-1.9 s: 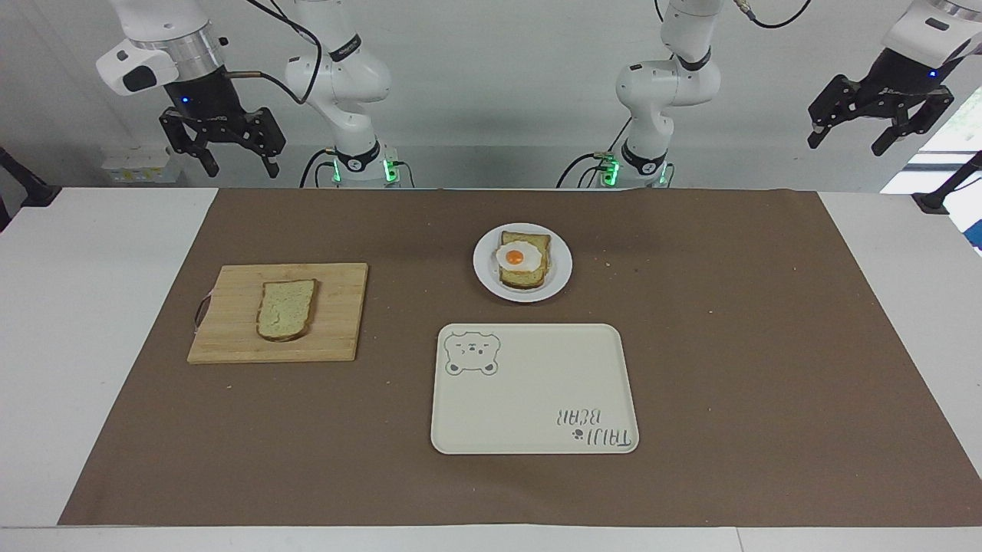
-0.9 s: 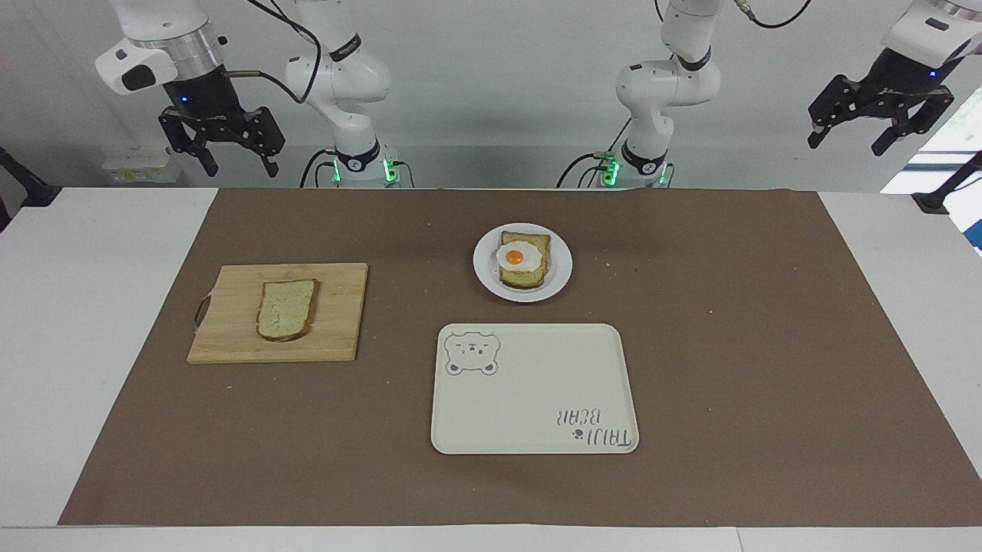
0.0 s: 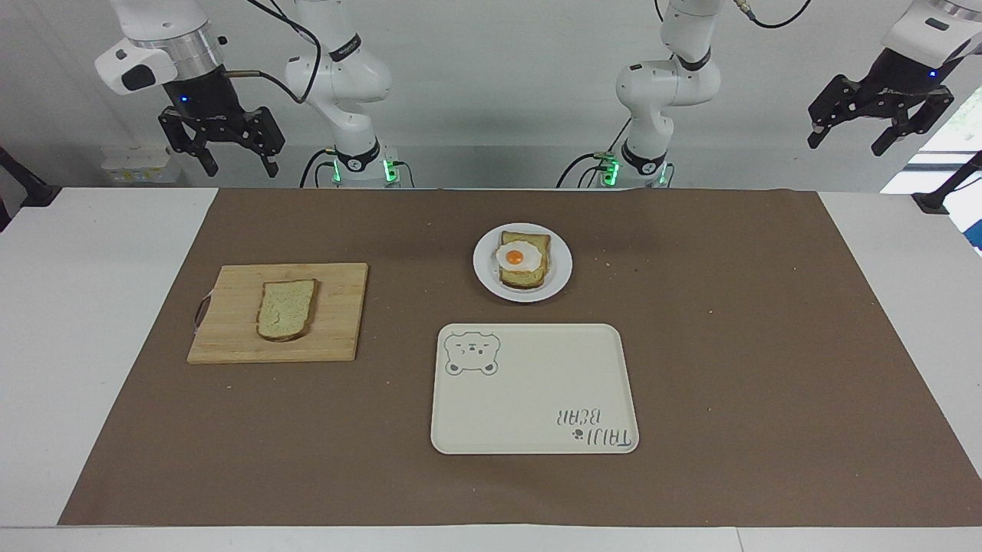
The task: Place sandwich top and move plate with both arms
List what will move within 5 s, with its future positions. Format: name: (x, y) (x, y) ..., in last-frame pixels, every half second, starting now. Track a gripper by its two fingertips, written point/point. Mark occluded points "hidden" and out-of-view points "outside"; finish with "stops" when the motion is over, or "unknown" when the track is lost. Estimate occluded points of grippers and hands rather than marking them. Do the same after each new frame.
robot's right gripper: (215, 172)/(272, 173) (215, 172)/(272, 173) (216, 172)/(273, 172) (216, 171)/(273, 172) (216, 171)/(272, 172) (213, 171)/(269, 172) (213, 171)/(269, 172) (214, 173)/(269, 174) (231, 224)/(281, 226) (243, 281)/(290, 281) (241, 310)/(284, 307)

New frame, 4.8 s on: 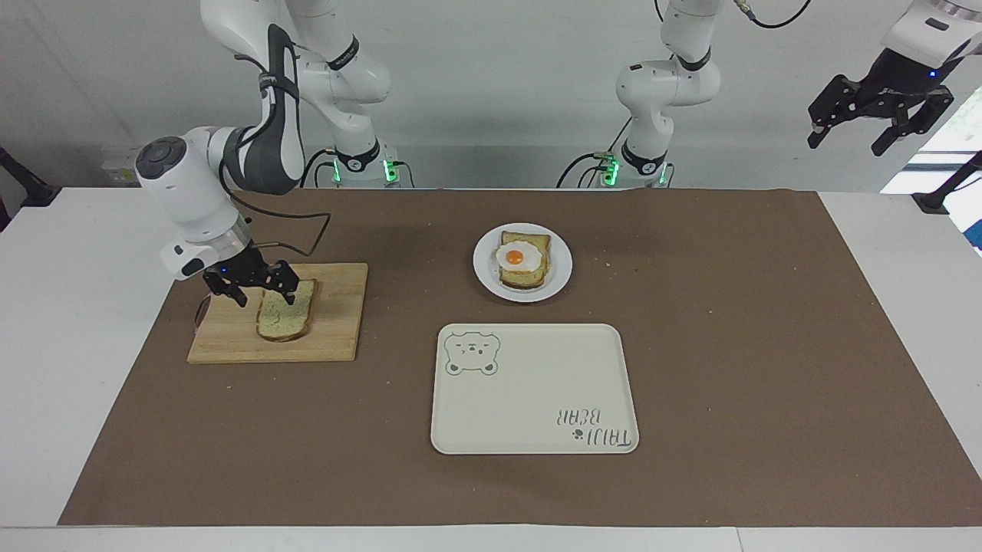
plain bread slice: (287, 308) (287, 308) (287, 308) (287, 308) (285, 313) (280, 290) (324, 273) (442, 269) (516, 260) (530, 256) (528, 255)
robot's right gripper: (246, 303)/(291, 301) (239, 311)/(279, 308) (242, 307)/(280, 303) (264, 309)/(276, 307) (265, 310)/(269, 310) (257, 286)/(260, 285) (314, 269)/(318, 268) (424, 261)/(428, 261) (502, 254)/(506, 254) stops

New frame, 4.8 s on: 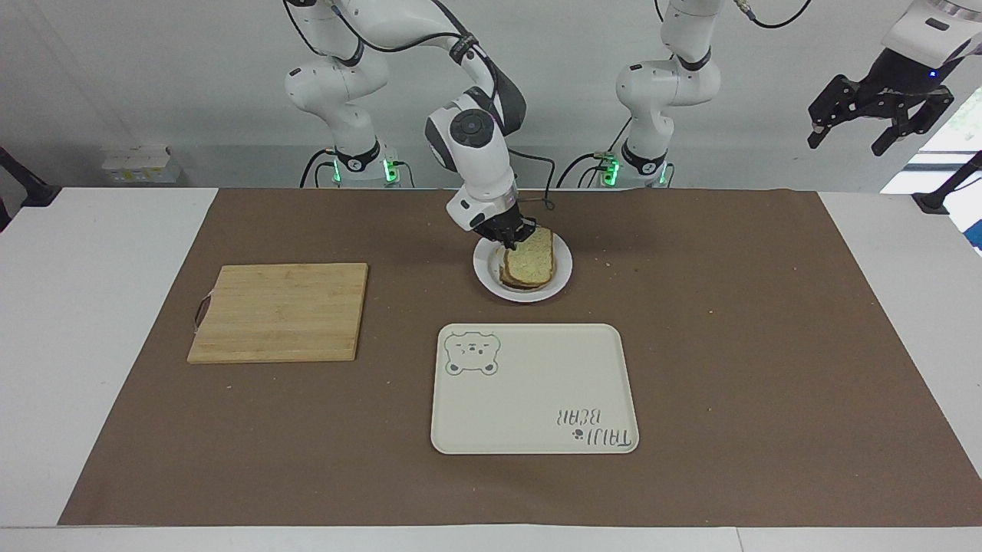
robot's right gripper: (507, 247)/(511, 247) (498, 250)/(510, 250) (448, 273)/(489, 274) (393, 276)/(437, 279) (329, 239)/(378, 244) (287, 199)/(339, 203) (221, 178)/(279, 179) stops

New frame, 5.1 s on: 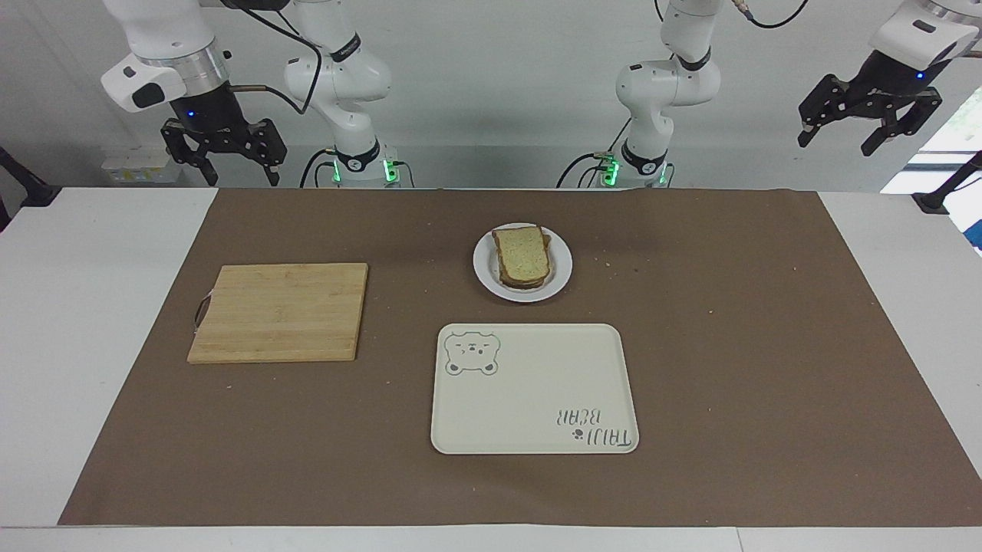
plain bread slice: (522, 255) (522, 255) (522, 255) (522, 255) (522, 255) (522, 255) (521, 254) (518, 254) (523, 259) (541, 271) (558, 338)
white round plate: (522, 262) (522, 262) (522, 262) (522, 262) (522, 262) (522, 262) (522, 262) (520, 262) (525, 267) (544, 279) (563, 347)
egg-topped bread slice: (523, 261) (523, 261) (523, 261) (523, 261) (523, 261) (523, 261) (523, 261) (521, 261) (527, 266) (544, 277) (563, 344)
robot's left gripper: (805, 142)/(865, 149) (718, 159)/(764, 178) (631, 214)/(666, 233) (588, 242)/(617, 258) (577, 252)/(605, 267) (565, 258)/(587, 270) (554, 263)/(568, 272) (560, 267)/(561, 268) (571, 270)/(572, 271) (611, 285)/(612, 286) (630, 350)/(631, 350)

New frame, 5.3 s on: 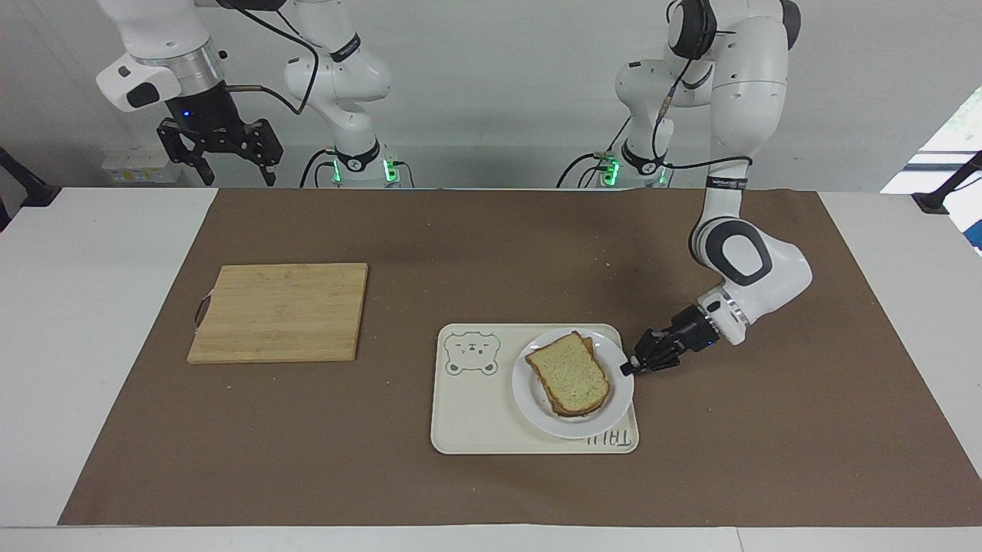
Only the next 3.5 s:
plain bread slice: (568, 373) (549, 374) stops
white round plate: (572, 383) (554, 385) stops
egg-topped bread slice: (572, 379) (554, 380) stops
robot's left gripper: (621, 377)/(622, 378) (605, 377)/(607, 378) (593, 367)/(607, 377) (634, 349)/(667, 368) (696, 301)/(741, 320) (750, 224)/(805, 237) (772, 168)/(832, 176) (773, 156)/(832, 163)

